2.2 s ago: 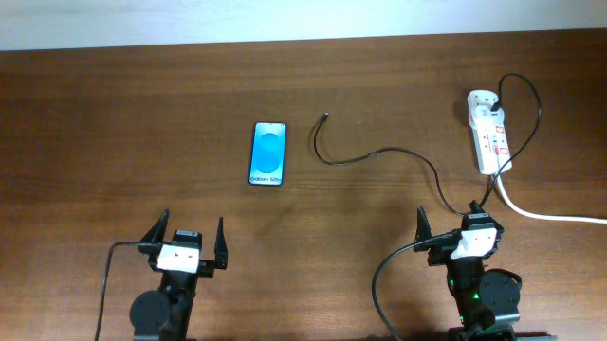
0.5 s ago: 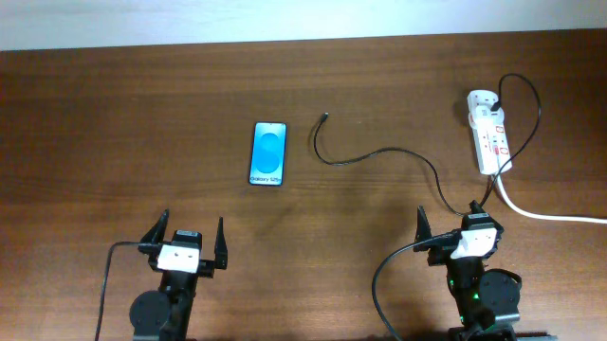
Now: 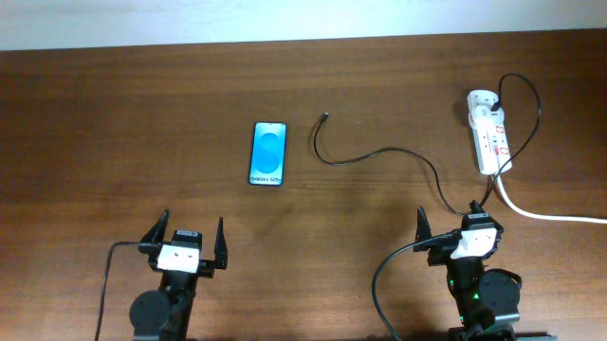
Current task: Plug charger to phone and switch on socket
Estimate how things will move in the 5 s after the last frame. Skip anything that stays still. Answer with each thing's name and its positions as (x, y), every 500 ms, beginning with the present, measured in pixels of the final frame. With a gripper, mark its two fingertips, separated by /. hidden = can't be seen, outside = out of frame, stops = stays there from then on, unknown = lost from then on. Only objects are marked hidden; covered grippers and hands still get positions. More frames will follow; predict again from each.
robot's left gripper: (168, 214)/(219, 220) (168, 214)/(219, 220) (168, 214)/(219, 220) (168, 214)/(219, 220) (168, 214)/(219, 220) (168, 214)/(219, 220) (168, 214)/(219, 220) (153, 201)/(209, 205) (181, 142)/(232, 158) (194, 109)/(240, 115) (222, 107)/(255, 106)
robot's right gripper: (420, 208)/(470, 203) (420, 208)/(470, 203) (420, 208)/(470, 203) (420, 208)/(470, 203) (420, 208)/(470, 203) (420, 208)/(470, 203) (420, 208)/(470, 203) (420, 208)/(470, 203) (436, 188)/(491, 183) (430, 154)/(486, 148) (404, 158)/(451, 154)

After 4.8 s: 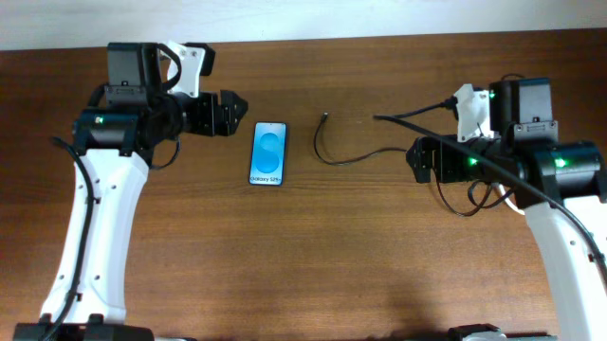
blue-screen smartphone: (267, 153) (267, 153) (267, 153) (267, 153) (267, 153) (267, 153) (267, 153) (267, 153) (267, 132) (266, 125) (259, 132)
robot's left gripper: (207, 106)/(244, 110) (237, 114)/(270, 112) (255, 145)/(295, 146) (248, 152)/(287, 153) (249, 153)/(285, 154) (251, 152)/(285, 153) (252, 152)/(284, 153) (252, 152)/(283, 153) (253, 128)/(285, 129) (252, 122)/(285, 119) (247, 145)/(274, 124)
robot's right gripper: (408, 157)/(457, 152) (403, 162)/(450, 158) (403, 168)/(451, 164) (403, 169)/(451, 165) (403, 168)/(451, 165) (403, 169)/(451, 165) (403, 169)/(451, 165) (403, 169)/(451, 165) (403, 169)/(450, 165) (400, 164)/(447, 164) (398, 149)/(444, 158)

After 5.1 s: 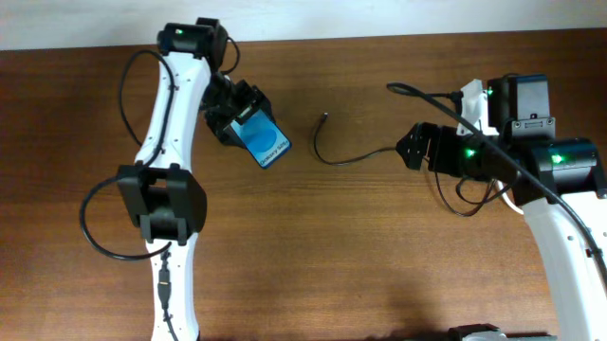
blue-screen smartphone: (258, 134) (285, 118) (290, 120) (295, 122) (300, 127) (304, 133) (308, 136) (310, 137) (310, 137) (313, 140) (337, 128)
robot's left gripper: (248, 146)/(273, 122) (281, 135)/(298, 102) (293, 127)/(305, 90) (292, 135)/(307, 100) (300, 151)/(317, 119) (300, 151)/(317, 120) (303, 153)/(321, 122) (303, 153)/(321, 122) (302, 156)/(323, 119) (302, 157)/(325, 116) (299, 147)/(327, 109)
robot's right gripper: (398, 146)/(443, 156) (398, 144)/(443, 156) (398, 145)/(443, 157) (390, 138)/(430, 153) (337, 130)/(368, 139) (325, 130)/(348, 145) (320, 136)/(331, 143) (323, 139)/(324, 139) (323, 139)/(323, 139) (324, 140)/(324, 140) (342, 130)/(343, 130)

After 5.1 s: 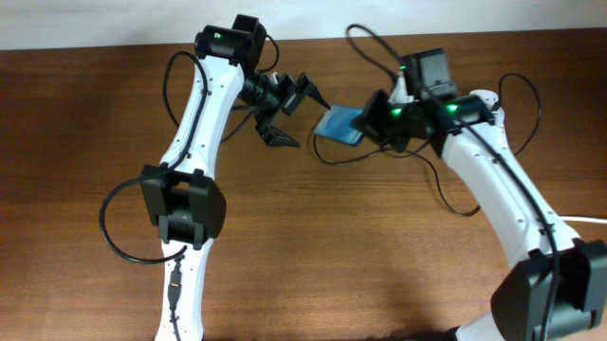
blue-screen smartphone: (342, 125) (432, 90) (401, 84) (377, 94) (358, 93) (353, 84) (354, 82) (355, 80) (353, 77) (321, 69) (261, 67)
robot's left gripper: (299, 144)/(328, 107) (318, 118)/(342, 85) (318, 103)/(334, 68) (308, 91)/(324, 56) (324, 76)/(334, 53) (340, 72)/(345, 61) (347, 69)/(349, 63) (356, 74)/(359, 67) (357, 70)/(358, 69) (321, 56)/(321, 55) (255, 60)/(256, 59)
robot's right gripper: (354, 124)/(355, 124) (442, 97)/(442, 98) (414, 102)/(414, 103) (387, 106)/(386, 107) (365, 107)/(364, 108) (358, 99)/(358, 99) (358, 97)/(358, 98) (358, 96)/(358, 96) (359, 94)/(358, 95) (361, 93)/(353, 120) (357, 121)/(382, 146)

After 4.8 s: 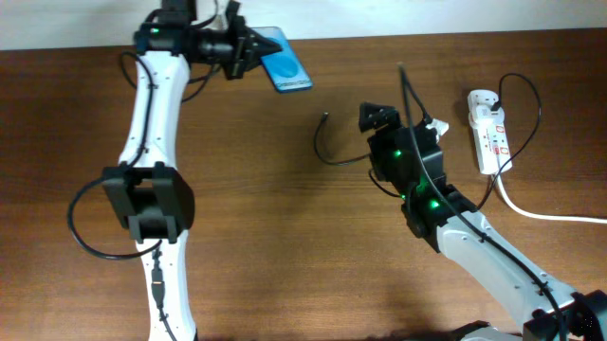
blue-screen smartphone: (281, 60) (241, 76) (240, 87) (241, 88) (241, 88) (241, 88) (250, 88) (272, 89) (287, 83) stops
black charger cable: (430, 163) (430, 163) (430, 163) (430, 163) (429, 163) (429, 163) (432, 162) (439, 163) (439, 173) (425, 169) (419, 166)
robot's left gripper: (278, 51)/(278, 50) (240, 68)/(240, 68) (244, 76)/(244, 75) (244, 77)/(245, 77) (245, 77)/(245, 77) (245, 77)/(245, 77) (247, 78)/(248, 77) (277, 76)/(277, 76) (294, 71)/(294, 70) stops
robot's right gripper: (364, 108)/(376, 141) (347, 133)/(383, 151) (308, 91)/(341, 102) (316, 116)/(327, 120) (315, 121)/(323, 125) (314, 126)/(314, 126) (324, 97)/(325, 97) (360, 101)/(360, 101) (355, 147)/(355, 147) (311, 160)/(311, 160) (293, 148)/(293, 148)

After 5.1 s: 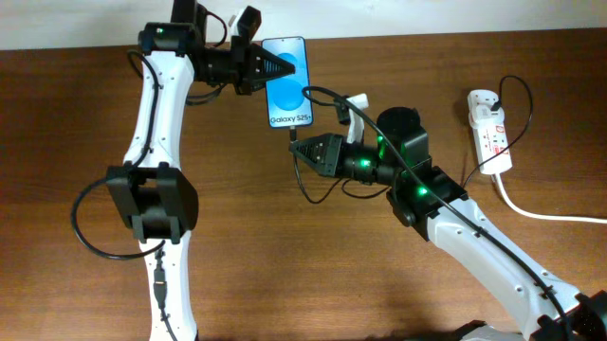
blue-screen smartphone: (287, 82) (287, 82) (287, 81) (287, 82) (287, 83) (288, 83) (289, 83) (290, 82) (290, 83) (281, 94) (274, 102)
robot's left gripper: (294, 69)/(294, 69) (293, 69)/(293, 68) (293, 69)/(293, 68) (293, 69)/(293, 68) (294, 70)/(294, 70) (295, 71)/(295, 70) (296, 71)/(296, 71) (297, 70)/(297, 70) (298, 71)/(298, 71) (288, 74)/(288, 74) (275, 101)/(275, 100)
robot's right gripper: (293, 147)/(293, 147) (293, 147)/(293, 147) (292, 151)/(293, 151) (292, 149)/(292, 149) (293, 146)/(293, 146) (293, 146)/(293, 146) (294, 146)/(294, 146) (297, 144)/(297, 144) (298, 137)/(302, 138) (307, 139)/(321, 144) (338, 156)/(368, 167)

